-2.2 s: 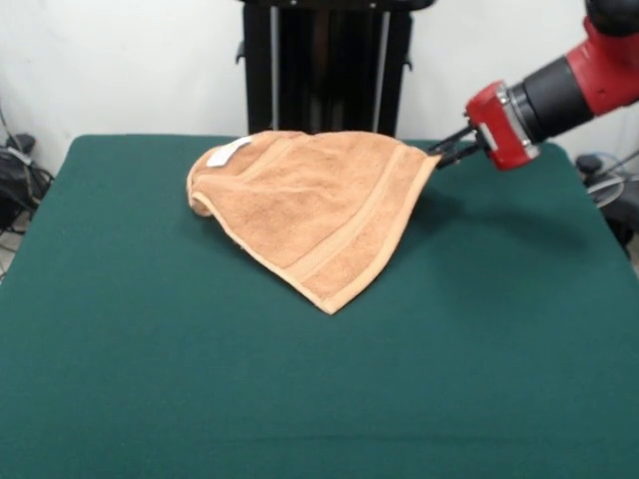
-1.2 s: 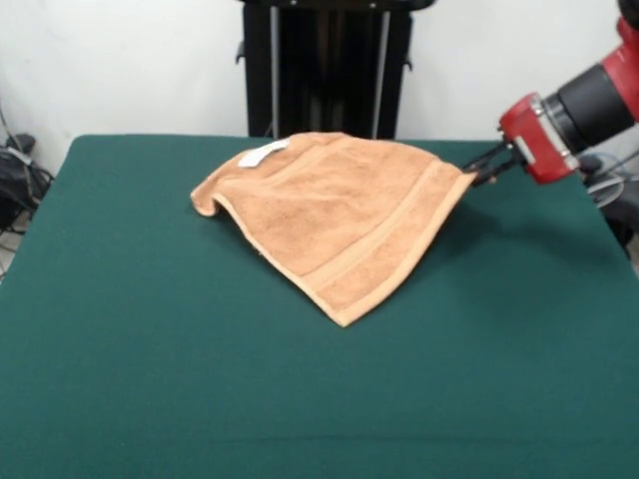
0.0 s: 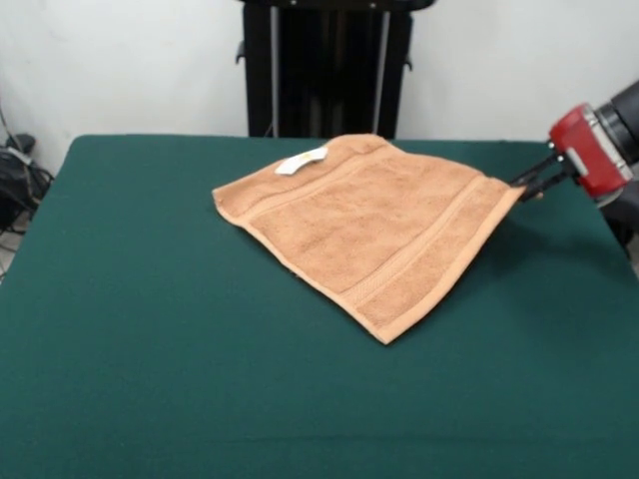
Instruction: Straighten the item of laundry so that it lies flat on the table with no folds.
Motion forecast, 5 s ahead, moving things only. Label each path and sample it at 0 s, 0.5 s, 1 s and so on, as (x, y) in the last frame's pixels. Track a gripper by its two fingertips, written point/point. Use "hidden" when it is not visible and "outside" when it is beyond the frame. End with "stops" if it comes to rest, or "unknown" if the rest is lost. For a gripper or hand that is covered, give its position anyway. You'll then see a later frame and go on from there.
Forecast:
orange towel: (371, 224) (371, 226) (370, 226) (373, 231) (374, 240) (375, 250) (379, 253) (384, 255) (419, 279) (442, 295) (470, 312)
red and black robot gripper: (508, 185)/(518, 200) (508, 190)/(517, 205) (504, 192)/(513, 207) (507, 190)/(516, 205) (504, 204)/(514, 220) (502, 232)/(512, 248) (511, 247)/(521, 264) (527, 258)/(537, 275) (576, 289)/(590, 304) (606, 326)/(621, 340) (630, 365)/(637, 376)

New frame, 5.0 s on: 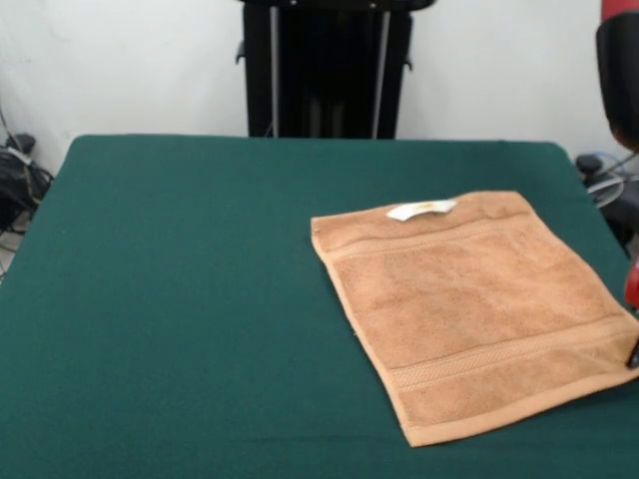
red and black robot gripper: (630, 365)/(637, 376) (623, 360)/(637, 383) (612, 352)/(637, 383) (598, 335)/(637, 365) (580, 288)/(631, 315) (546, 247)/(595, 274) (472, 216)/(517, 243) (406, 189)/(448, 217) (353, 163)/(393, 191) (318, 128)/(356, 155) (296, 99)/(334, 126)

